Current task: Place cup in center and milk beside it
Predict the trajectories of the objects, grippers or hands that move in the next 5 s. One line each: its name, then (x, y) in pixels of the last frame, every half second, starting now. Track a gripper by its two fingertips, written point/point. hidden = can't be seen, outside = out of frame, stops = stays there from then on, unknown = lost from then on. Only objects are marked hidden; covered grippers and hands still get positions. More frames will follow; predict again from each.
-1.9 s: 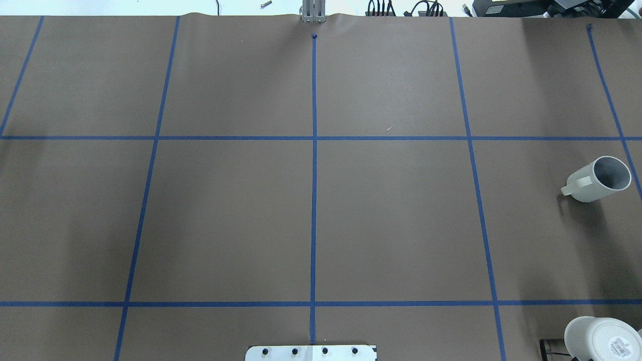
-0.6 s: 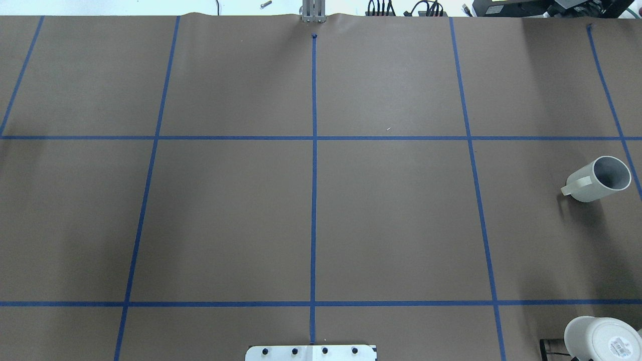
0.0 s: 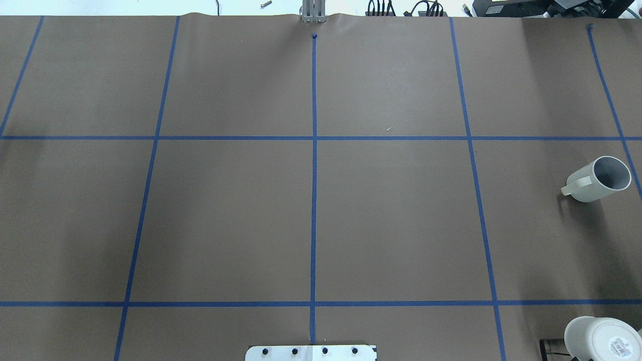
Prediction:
white mug: (598, 179) (598, 179) (598, 179) (598, 179) (594, 175) (564, 161) (451, 139) (355, 120) (323, 124) (308, 132) (309, 135)
robot's right gripper: outside (637, 166)/outside (628, 168)/outside (611, 170)/outside (610, 170)/(626, 170) (596, 156)/(597, 156) (469, 130)/(471, 129) (365, 111)/(366, 111) (333, 114)/(334, 113) (326, 124)/(328, 123) (315, 127)/(332, 122)

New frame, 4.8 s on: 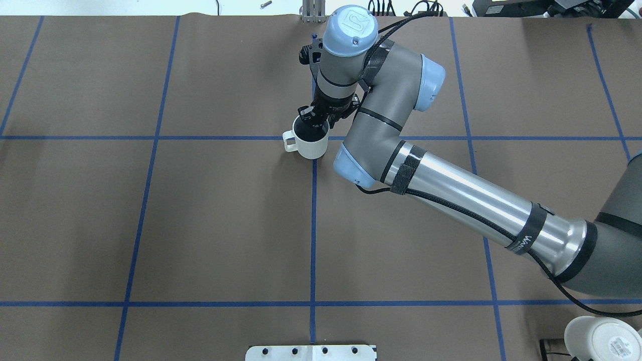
robot's right gripper: (322, 127)/(329, 125) (317, 108)/(351, 100) (374, 102)/(409, 96) (396, 112)/(431, 106) (400, 114)/(435, 108) (401, 117)/(436, 110) (401, 119)/(435, 112) (402, 120)/(437, 114) (401, 122)/(436, 116) (399, 122)/(434, 115) (411, 120)/(447, 114)

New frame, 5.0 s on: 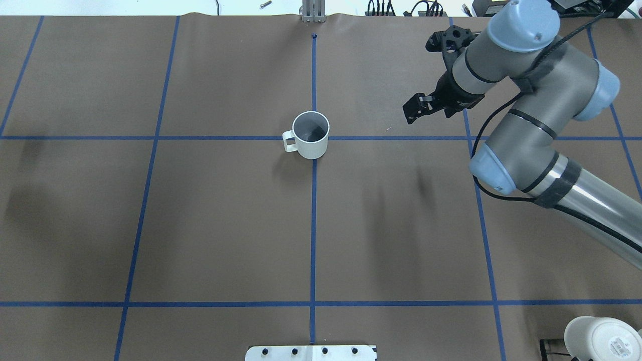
blue and white milk carton: hidden (65, 119) (155, 120) (234, 121) (246, 117) (257, 114) stops
robot's left gripper: outside (19, 105)/(46, 103) (163, 111)/(189, 107) (223, 111)/(248, 107) (239, 108)/(263, 104) (241, 106)/(265, 104) (237, 106)/(270, 103) (209, 87)/(250, 81) (76, 74)/(120, 71) outside outside
robot's right gripper: (410, 120)/(445, 114) (482, 120)/(519, 118) (538, 132)/(577, 132) (559, 135)/(599, 135) (562, 135)/(602, 134) (561, 134)/(602, 133) (560, 133)/(601, 132) (560, 132)/(600, 131) (565, 131)/(605, 130) (604, 127)/outside (633, 128)/outside

